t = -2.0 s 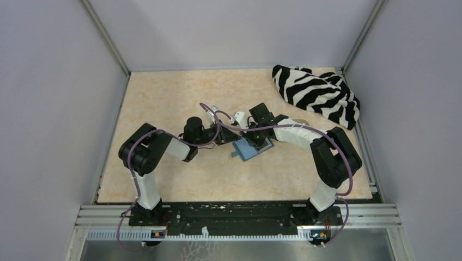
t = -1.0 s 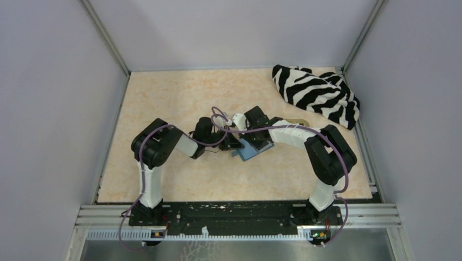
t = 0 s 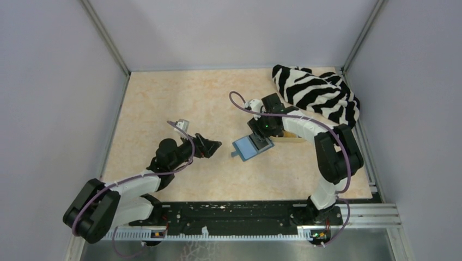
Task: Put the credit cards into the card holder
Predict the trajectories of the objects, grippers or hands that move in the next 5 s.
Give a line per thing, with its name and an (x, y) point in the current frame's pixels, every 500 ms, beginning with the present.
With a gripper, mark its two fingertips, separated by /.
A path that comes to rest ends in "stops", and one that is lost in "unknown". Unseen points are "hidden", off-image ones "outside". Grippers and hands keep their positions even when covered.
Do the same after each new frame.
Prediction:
blue card holder: (253, 146) (247, 151) (243, 154) (243, 154) (246, 148) stops
robot's left gripper: (209, 140)/(221, 142) (223, 161)/(233, 161) (215, 162)/(224, 159) (221, 165)/(222, 165) (228, 149)/(228, 149) (246, 141)/(246, 141) (253, 150)/(256, 149) (253, 149)/(261, 150) (234, 143)/(241, 144) (230, 153)/(236, 152) (232, 151)/(239, 150)
robot's right gripper: (257, 139)/(263, 132) (256, 141)/(260, 137) (247, 146)/(251, 142) (255, 138)/(259, 135) (261, 141)/(262, 140) (253, 147)/(254, 147) (260, 134)/(262, 133) (251, 138)/(253, 137) (252, 141)/(254, 141) (254, 139)/(256, 138) (242, 146)/(243, 145)

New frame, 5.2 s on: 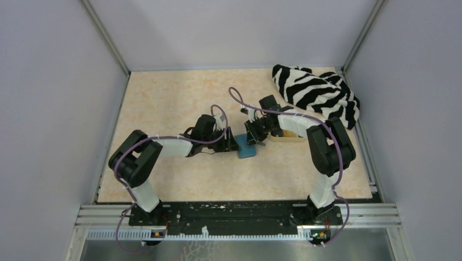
blue card holder: (245, 146) (247, 145) (246, 141) (244, 136) (244, 142) (244, 152) stops
robot's left gripper: (232, 149)/(240, 149) (239, 149)/(246, 146) (245, 146)/(246, 146) (240, 135)/(240, 136) (237, 143)/(237, 144) (239, 150)/(243, 163) (231, 152)/(243, 169) (239, 154)/(240, 155) stops
robot's right gripper: (247, 145)/(248, 145) (248, 144)/(249, 143) (249, 142)/(250, 142) (265, 115)/(266, 113) (270, 114)/(272, 113) (269, 117)/(271, 116) (268, 122)/(274, 114) (249, 127)/(251, 117) (244, 134)/(247, 129) (244, 137)/(246, 134) (245, 135)/(245, 135)

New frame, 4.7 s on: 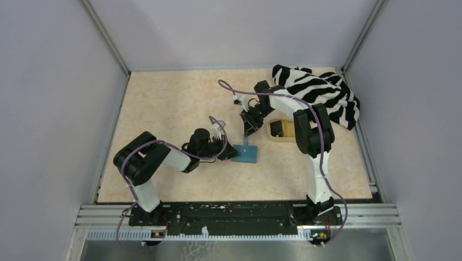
robot's right gripper: (245, 137)/(246, 135) (245, 135)/(245, 135) (248, 142)/(248, 142) (245, 148)/(245, 148) (246, 147)/(246, 147) (245, 149)/(245, 149) (246, 151)/(246, 151) (245, 151)/(245, 151) (245, 151)/(245, 151) (247, 149)/(247, 148) (248, 149)/(250, 136)

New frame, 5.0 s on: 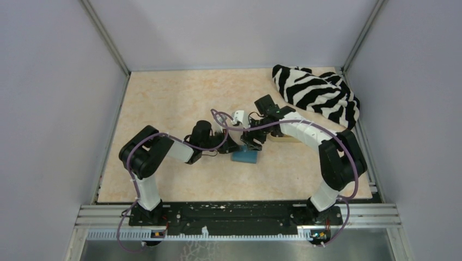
robot's right gripper: (248, 149)/(250, 137) (245, 147)/(247, 137) (245, 142)/(245, 139) (244, 140)/(244, 140) (246, 149)/(246, 149) (244, 149)/(244, 149) (244, 150)/(244, 150) (245, 152)/(245, 152) stops

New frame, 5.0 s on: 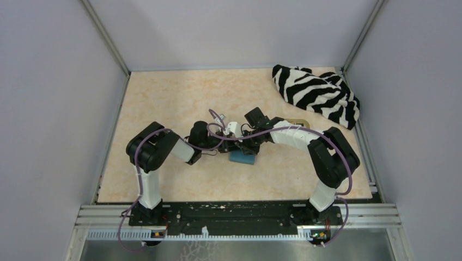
robot's left gripper: (243, 149)/(243, 149) (242, 149)/(242, 149) (242, 149)/(242, 149) (242, 149)/(242, 149) (242, 149)/(242, 149) (242, 149)/(242, 149) (242, 150)/(242, 150) (242, 150)/(242, 150) (229, 125)/(234, 127) (191, 117)/(205, 127) (184, 127)/(199, 135)
robot's right gripper: (244, 154)/(244, 154) (244, 154)/(244, 154) (243, 157)/(244, 155) (244, 146)/(245, 143) (243, 151)/(243, 149) (243, 151)/(243, 150) (243, 151)/(243, 151) (242, 155)/(243, 150) (254, 131)/(263, 112) (264, 110)/(281, 94) (271, 101)/(291, 91)

